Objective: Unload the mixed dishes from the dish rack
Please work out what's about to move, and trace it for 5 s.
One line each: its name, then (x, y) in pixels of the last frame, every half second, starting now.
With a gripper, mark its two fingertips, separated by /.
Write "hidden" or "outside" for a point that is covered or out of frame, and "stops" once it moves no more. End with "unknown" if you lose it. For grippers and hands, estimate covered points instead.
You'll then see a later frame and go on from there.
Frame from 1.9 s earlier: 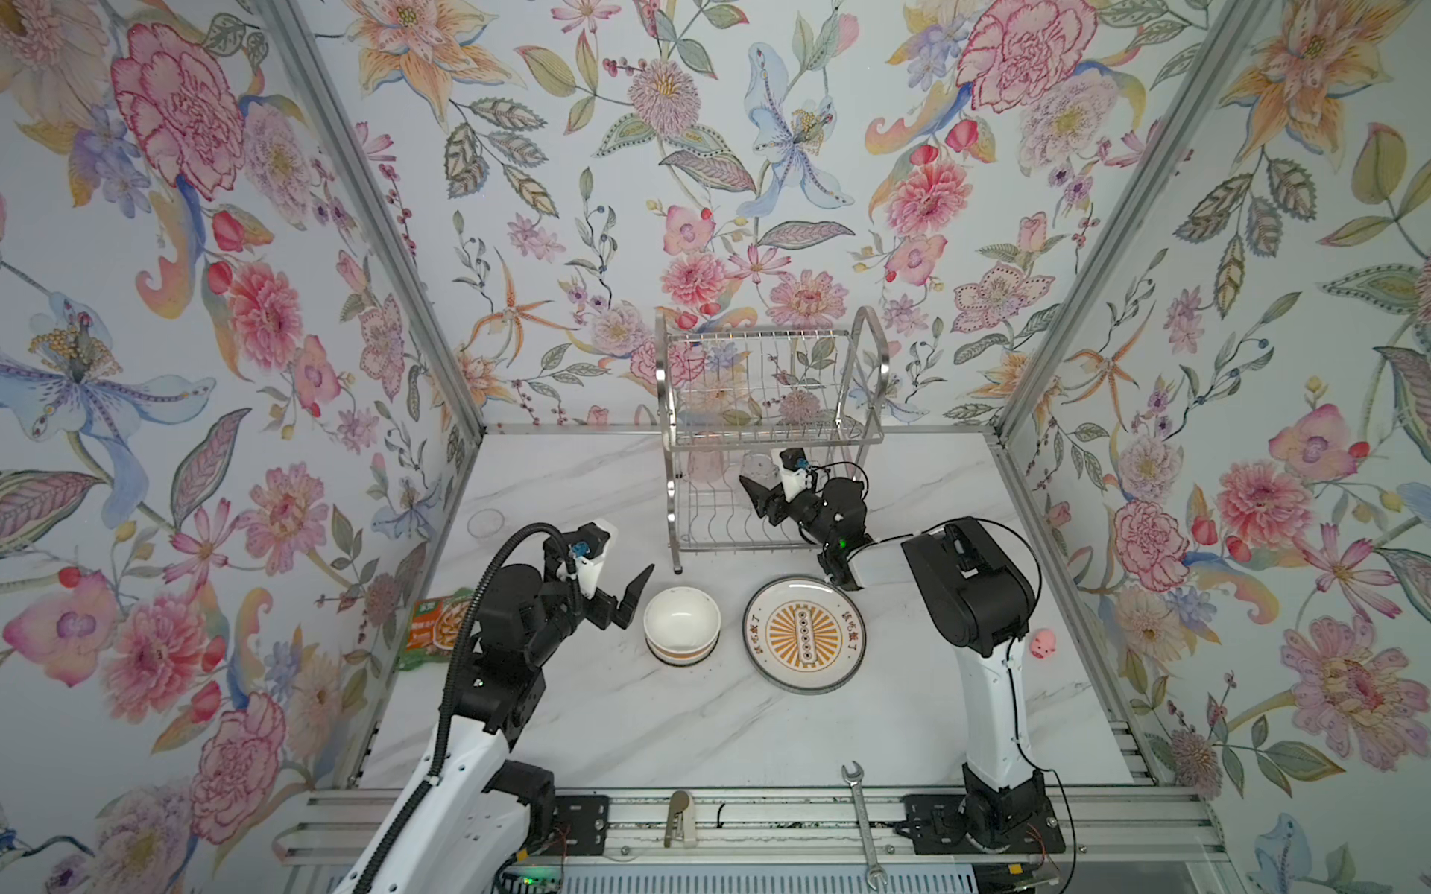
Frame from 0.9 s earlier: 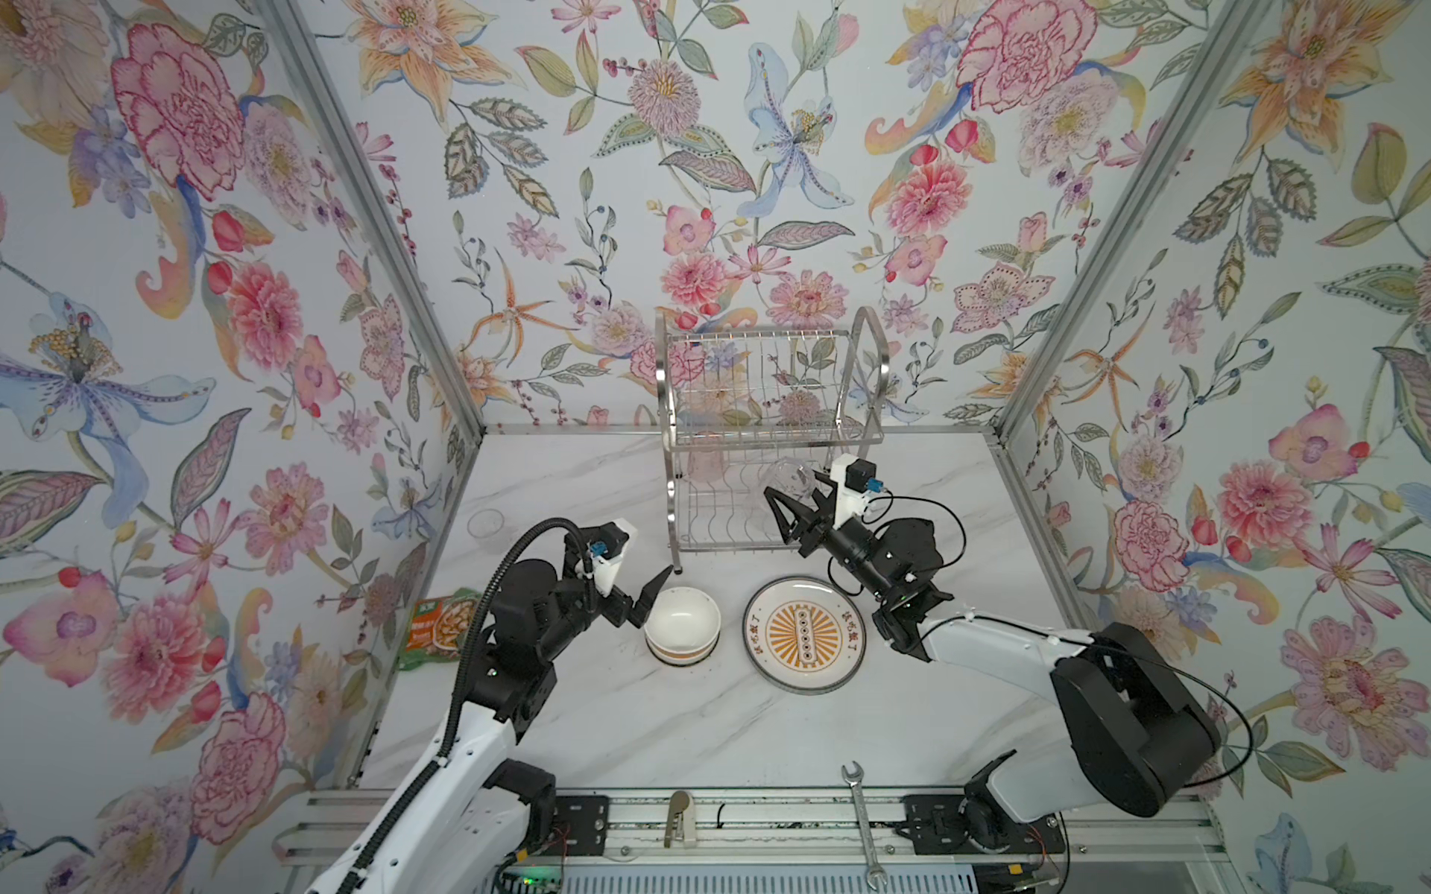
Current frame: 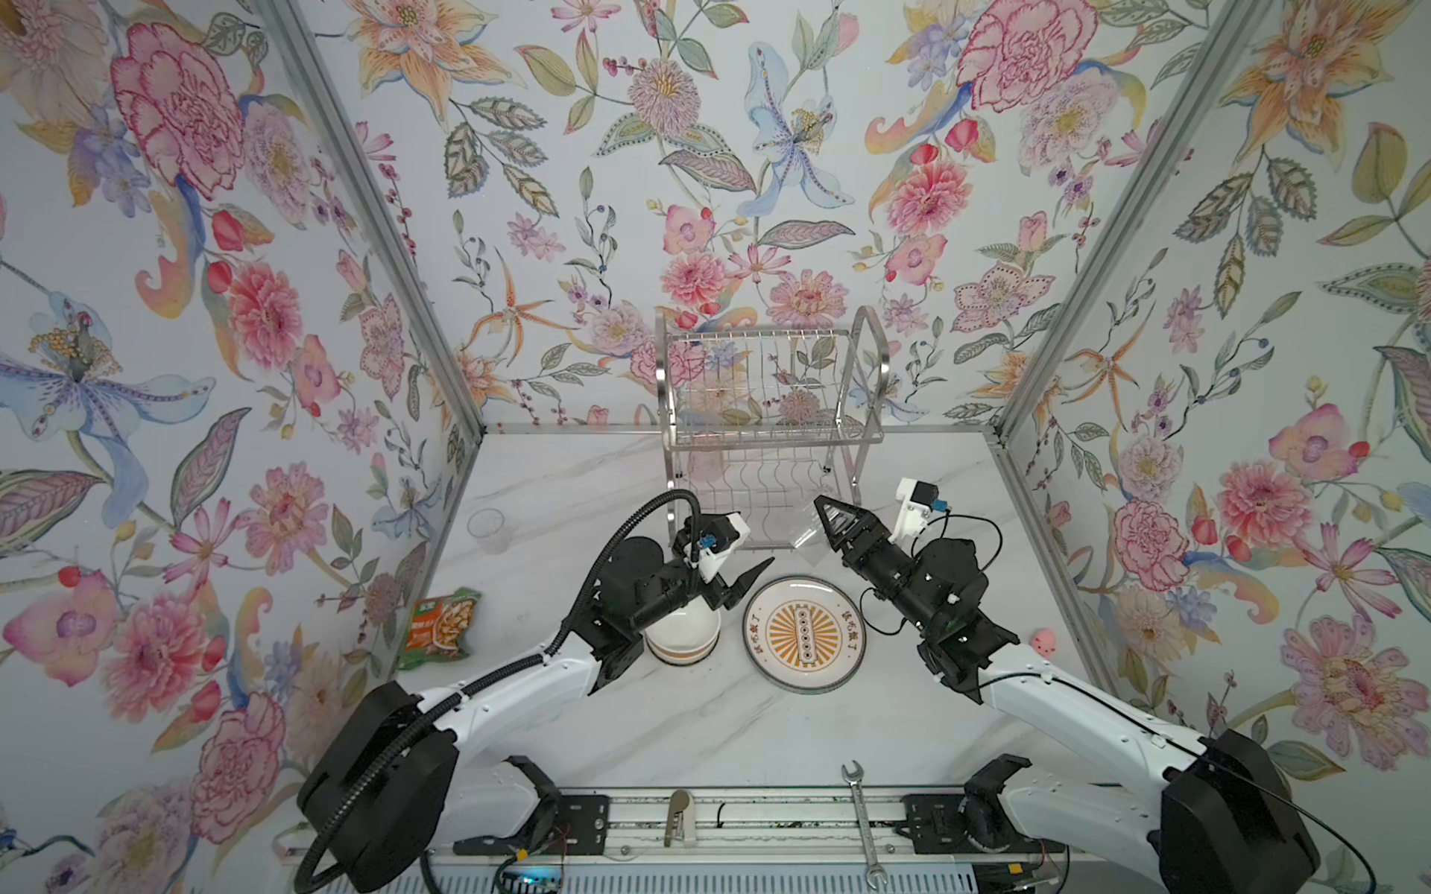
clear plastic cup: (814, 534) (817, 537) (820, 541) (813, 538) (767, 515) (708, 486) (599, 460) (541, 489) (539, 503) (545, 512) (545, 514)
robot's left gripper: (741, 516)/(773, 559) (778, 515)/(802, 547) (807, 512)/(819, 527) (813, 514)/(817, 519) (792, 497)/(795, 501) (674, 471)/(680, 473) (548, 443)/(554, 444) (509, 490)/(514, 491) (513, 503)/(517, 503) (523, 514)/(527, 514) (525, 516)/(529, 516)
robot's right gripper: (818, 500)/(831, 514) (824, 502)/(833, 519) (835, 507)/(843, 524) (843, 506)/(848, 523) (850, 504)/(869, 516) (803, 558)/(848, 524) (748, 613)/(786, 555) (746, 615)/(784, 556) (759, 605)/(801, 547) stops

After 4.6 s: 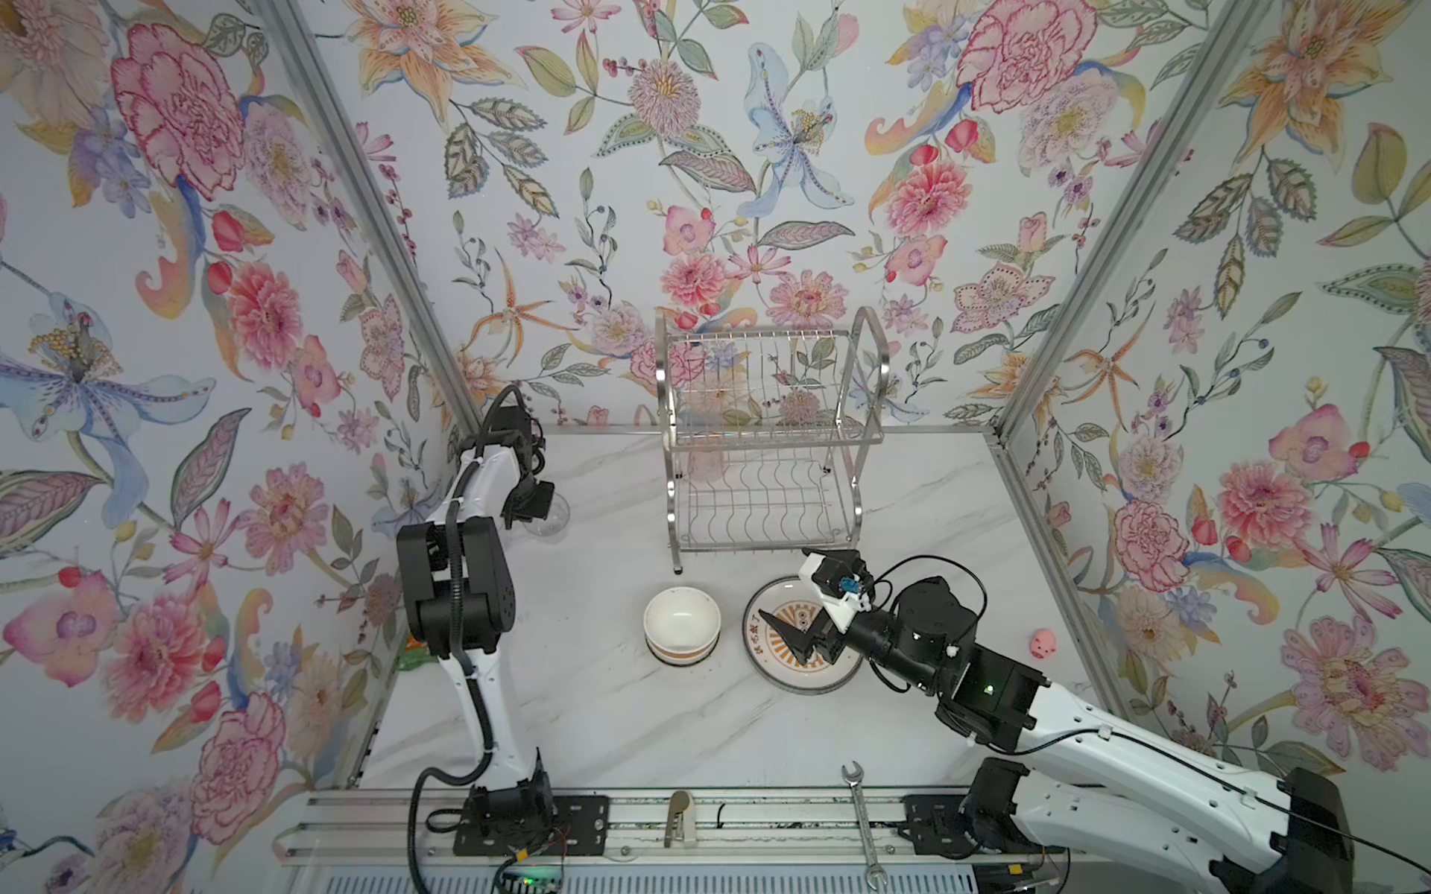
robot's left gripper: (522, 515)/(527, 516) (524, 515)/(529, 516) (511, 511)/(535, 513) (494, 474)/(539, 477) (504, 421)/(569, 434) (539, 455)/(601, 483) (560, 494)/(618, 528) (550, 517)/(611, 548) (555, 528)/(612, 561) stops
robot's right gripper: (762, 610)/(803, 552) (764, 607)/(806, 550) (765, 603)/(808, 548) (772, 595)/(818, 546) (781, 588)/(828, 546) (772, 570)/(816, 530) (757, 543)/(797, 503) (733, 514)/(769, 476) (704, 487)/(738, 450) (693, 480)/(725, 444) (683, 468)/(713, 431)

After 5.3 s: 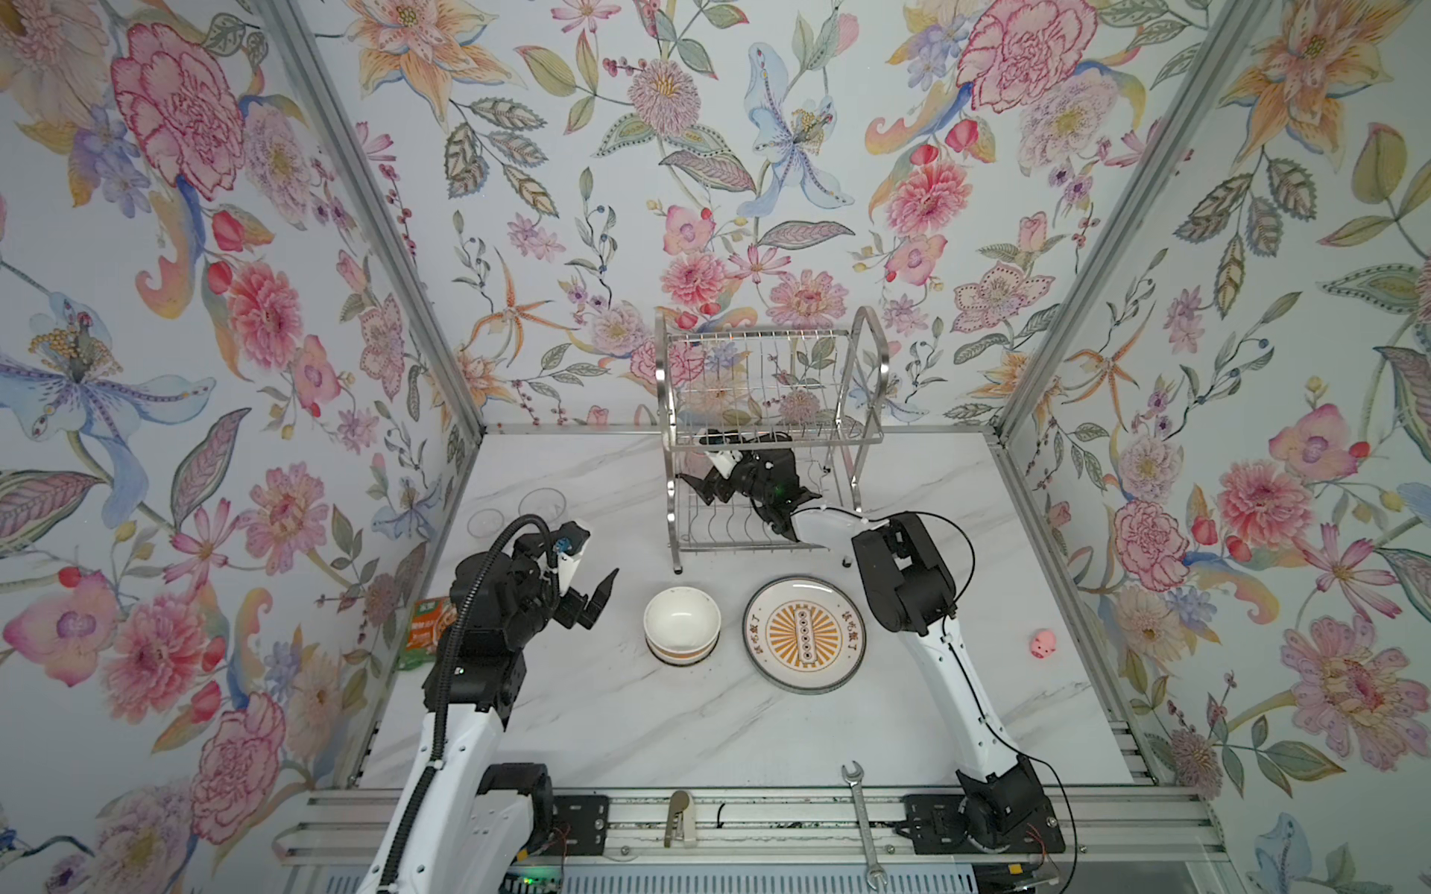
pink translucent cup: (702, 463) (699, 460) (699, 454) (708, 458) (720, 465) (732, 476) (738, 502) (746, 527) (757, 528) (753, 534) (751, 539)
robot's left gripper: (564, 534)/(617, 571) (566, 535)/(618, 571) (565, 535)/(617, 571) (562, 529)/(617, 563) (562, 520)/(618, 554) (559, 511)/(617, 543) (562, 510)/(620, 543) (599, 509)/(651, 548) (674, 516)/(716, 562) (723, 513)/(755, 552) (741, 514)/(760, 537)
robot's right gripper: (680, 473)/(706, 436) (681, 471)/(702, 439) (679, 457)/(696, 432) (688, 465)/(705, 441) (700, 472)/(718, 447) (712, 478)/(732, 451) (721, 507)/(744, 479) (735, 524)/(761, 496) (768, 501)/(783, 502) (766, 502)/(771, 517) (767, 503)/(769, 520)

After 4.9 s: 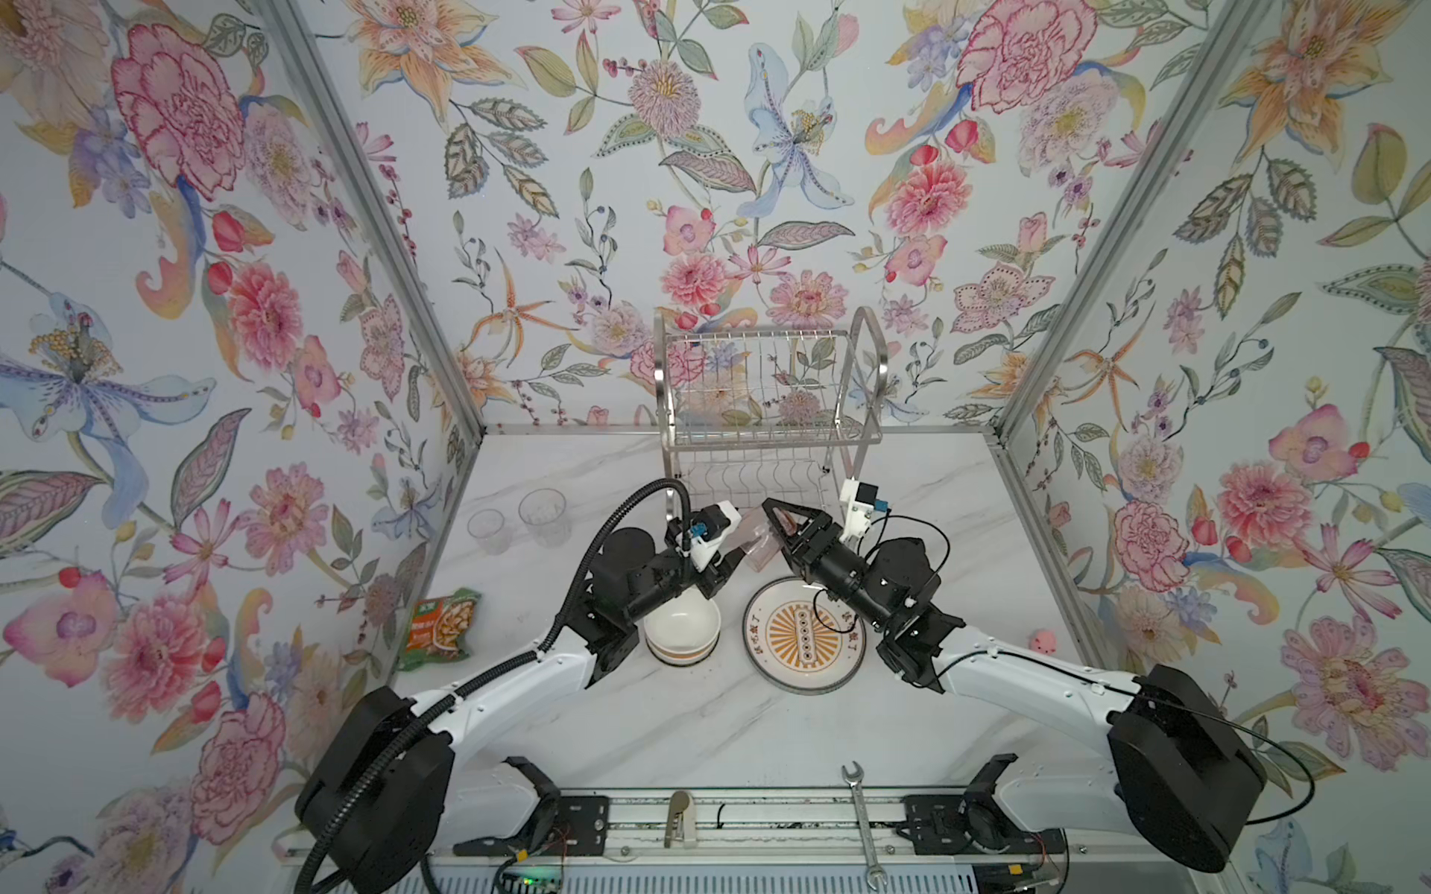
pink translucent cup: (751, 539) (751, 541) (751, 541) (732, 530) (660, 496) (601, 474) (593, 484) (598, 497) (606, 508) stops
robot's left gripper: (738, 511)/(760, 538) (748, 517)/(756, 527) (748, 514)/(752, 519) (729, 509)/(732, 513) (637, 481)/(643, 483) (579, 464)/(584, 465) (576, 488)/(581, 489) (579, 495)/(583, 496) (588, 505)/(592, 506) (588, 507)/(597, 509) (578, 497)/(605, 504)
robot's right gripper: (766, 502)/(769, 518) (766, 505)/(766, 523) (766, 503)/(764, 524) (774, 501)/(793, 513) (764, 546)/(808, 514) (762, 577)/(808, 530) (775, 581)/(823, 534) stops

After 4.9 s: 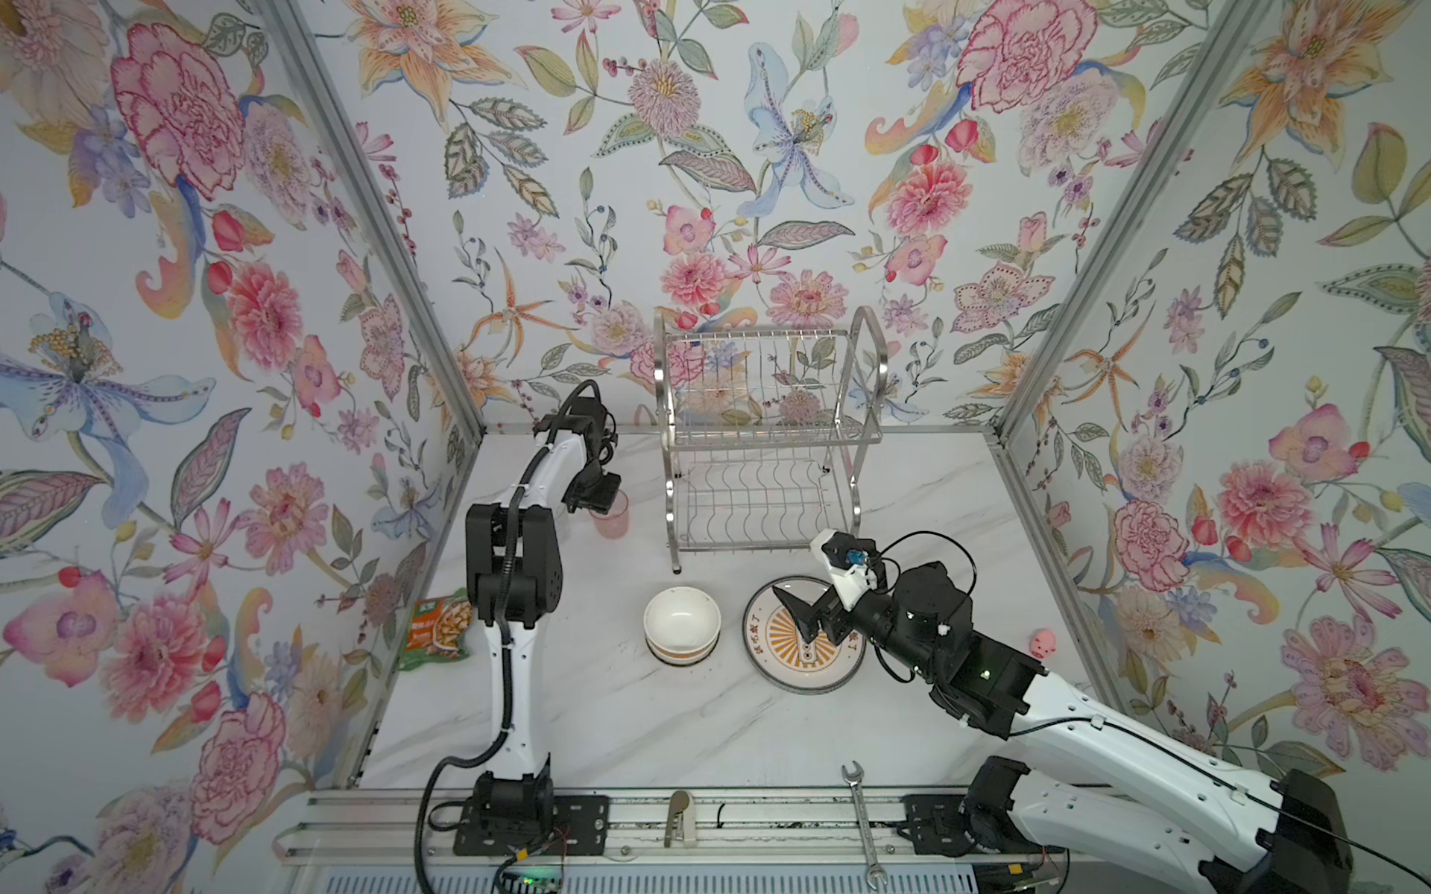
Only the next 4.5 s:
robot's left gripper: (581, 504)/(604, 510) (554, 455)/(601, 465) (552, 443)/(612, 456) (525, 519)/(591, 530) (513, 551)/(578, 555) (518, 548)/(580, 546) stops
robot's right gripper: (775, 587)/(822, 541) (786, 580)/(837, 536) (837, 559)/(897, 529) (908, 557)/(976, 551) (962, 580)/(1028, 597) (961, 579)/(1025, 599) (936, 562)/(995, 573) (926, 547)/(984, 554) stops

